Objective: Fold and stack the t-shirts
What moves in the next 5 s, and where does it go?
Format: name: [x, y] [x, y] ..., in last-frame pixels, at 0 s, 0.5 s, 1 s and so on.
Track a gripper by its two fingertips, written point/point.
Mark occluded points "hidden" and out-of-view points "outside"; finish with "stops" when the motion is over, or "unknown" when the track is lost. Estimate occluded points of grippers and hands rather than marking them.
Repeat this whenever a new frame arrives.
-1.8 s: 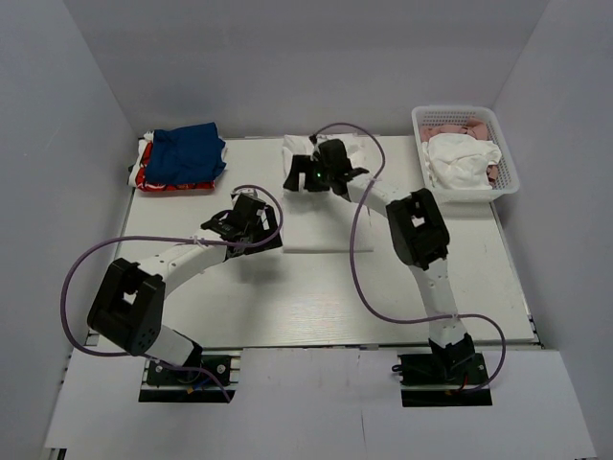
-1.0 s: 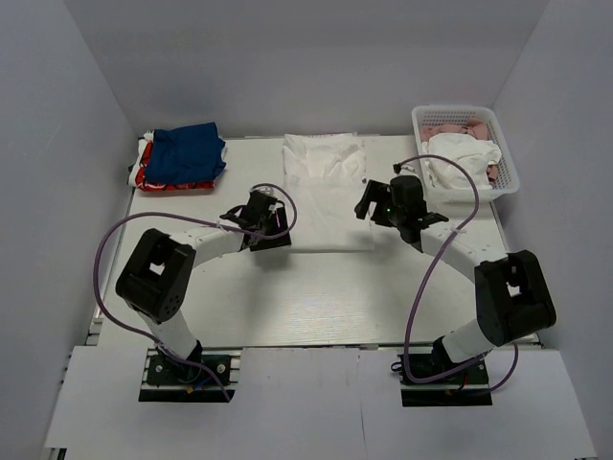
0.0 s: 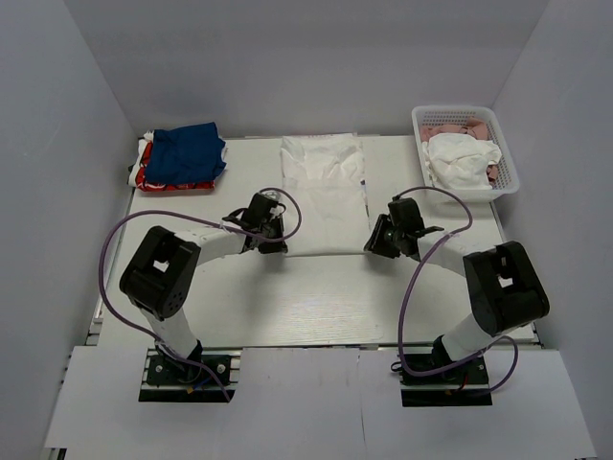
white t-shirt with cartoon print: [325, 196] [326, 212] [327, 217] [331, 208] [330, 192] [334, 181] [339, 172] [338, 173] [337, 178] [334, 202] [332, 224]
robot's left gripper: [287, 249]/[287, 249] [289, 263]/[289, 263] [293, 243]/[293, 243] [288, 184]/[288, 184] [287, 155]/[287, 155] [300, 147]/[300, 147] [292, 140]/[311, 140] [302, 117]/[325, 119] [318, 179]/[336, 178] [306, 215]/[328, 216] [304, 212]/[329, 215]
robot's right gripper: [366, 248]/[373, 250] [372, 265]/[372, 265] [381, 238]/[381, 238] [379, 188]/[379, 188] [374, 160]/[374, 160] [376, 160]/[376, 160] [376, 152]/[381, 155] [363, 139]/[384, 150] [349, 179]/[365, 191] [349, 216]/[368, 226] [352, 225]/[374, 231]

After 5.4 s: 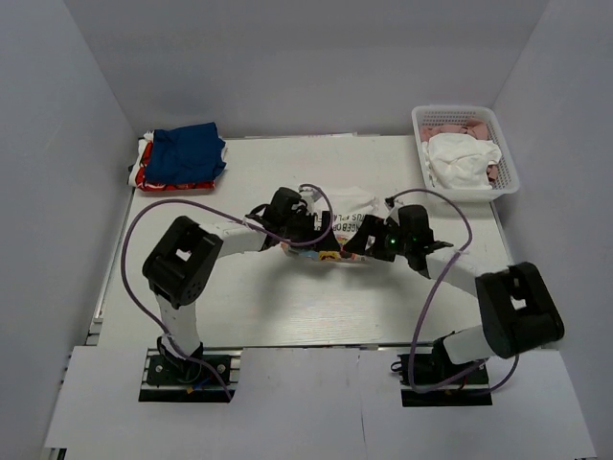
white t-shirt with cartoon print: [332, 225] [327, 223] [325, 226] [332, 216] [336, 213] [337, 211] [335, 205] [293, 183] [236, 145] [203, 127] [198, 147]
robot's left gripper: [318, 246]/[339, 249] [303, 242]/[327, 245] [295, 188]/[323, 189] [281, 197]/[306, 195] [285, 198]/[309, 197] [306, 212]/[321, 213] [312, 203]/[317, 204] [253, 164]/[257, 166] [206, 128]/[211, 130] [181, 111]/[186, 113] [154, 134]/[159, 136]
robot's right gripper: [345, 246]/[364, 251] [344, 246]/[364, 254] [346, 207]/[368, 214] [344, 190]/[363, 201] [350, 183]/[370, 191] [368, 185]/[391, 191] [388, 203]/[413, 210] [400, 205]/[427, 214] [398, 211]/[425, 220] stops

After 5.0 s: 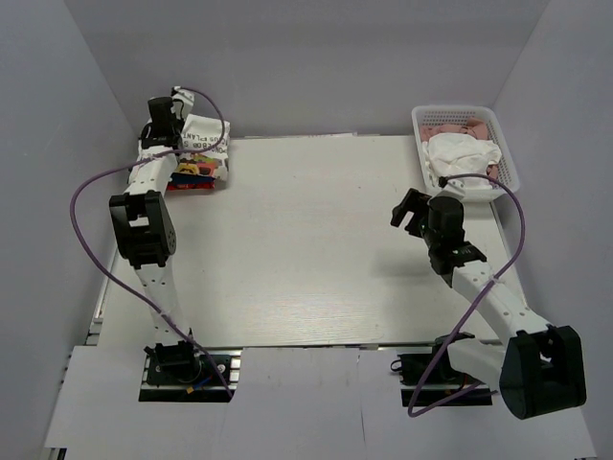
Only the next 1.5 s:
robot's left gripper: [157, 131]/[161, 133] [133, 134]/[161, 141] [123, 130]/[153, 127] [240, 170]/[266, 163]

